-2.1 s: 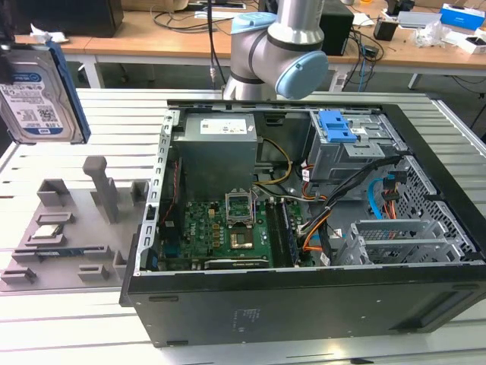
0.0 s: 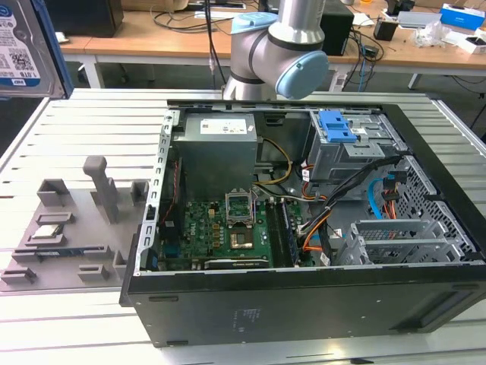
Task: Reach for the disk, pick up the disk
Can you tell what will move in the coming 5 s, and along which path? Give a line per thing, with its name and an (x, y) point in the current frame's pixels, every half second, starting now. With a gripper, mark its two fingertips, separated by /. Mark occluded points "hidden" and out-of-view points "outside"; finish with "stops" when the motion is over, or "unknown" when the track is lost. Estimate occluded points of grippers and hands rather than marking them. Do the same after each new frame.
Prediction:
hard disk in blue caddy: (15, 40) (10, 30) (8, 22) (9, 17) (11, 11) (9, 6) (8, 4) (9, 3) (14, 3) (27, 3) (41, 3)

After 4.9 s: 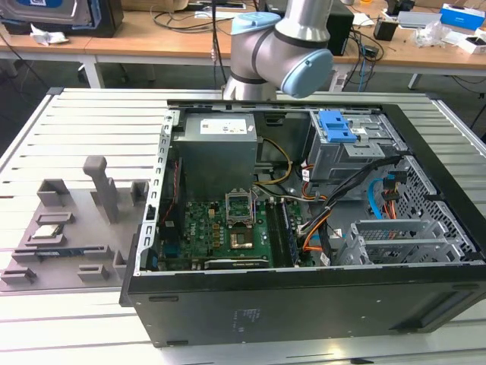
hard disk in blue caddy: (38, 3) (54, 3) (72, 3) (92, 4) (105, 5) (111, 5) (116, 5) (117, 5) (118, 5) (121, 8) (124, 10)

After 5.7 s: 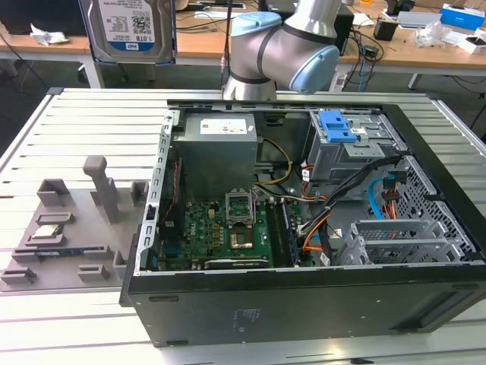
hard disk in blue caddy: (128, 14) (130, 19) (138, 22) (150, 24) (160, 25) (169, 26) (179, 26) (188, 27) (199, 27) (210, 28) (218, 28)

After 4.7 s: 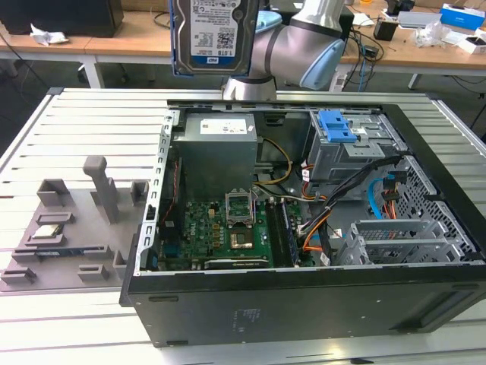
hard disk in blue caddy: (214, 28) (221, 29) (228, 29) (235, 30) (242, 30) stops

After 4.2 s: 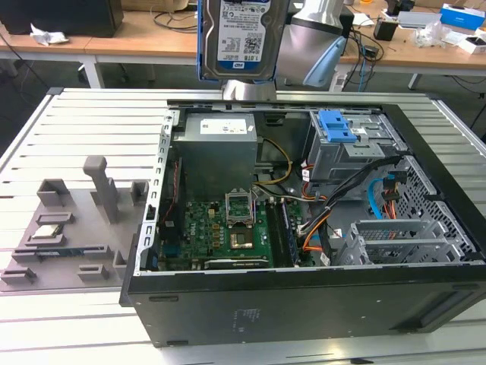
hard disk in blue caddy: (243, 33) (243, 34) (243, 34) (243, 36) (244, 38) (244, 40) (245, 43) (245, 45) (247, 48) (248, 52) (248, 56)
robot gripper: outside outside outside (233, 6)/(233, 1) (233, 9)/(233, 2) (233, 11)/(233, 4) (234, 14)/(234, 6) (234, 17)/(234, 8) (235, 21)/(235, 11) (235, 24)/(235, 14) (235, 28)/(235, 17)

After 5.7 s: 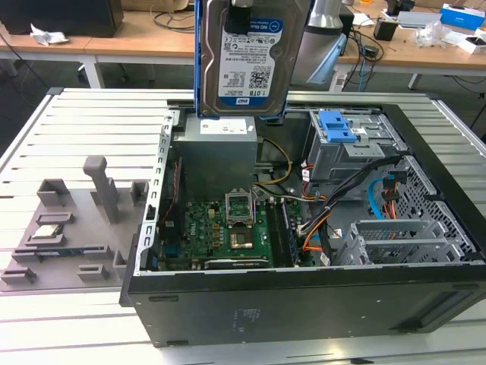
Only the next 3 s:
hard disk in blue caddy: (250, 59) (250, 62) (251, 65) (252, 69) (253, 73) (254, 78) (255, 83)
robot gripper: (236, 33)/(236, 22) (237, 37)/(237, 25) (237, 40)/(237, 28) (238, 44)/(238, 32) (238, 49)/(238, 36) (239, 54)/(239, 40) (240, 59)/(240, 45)

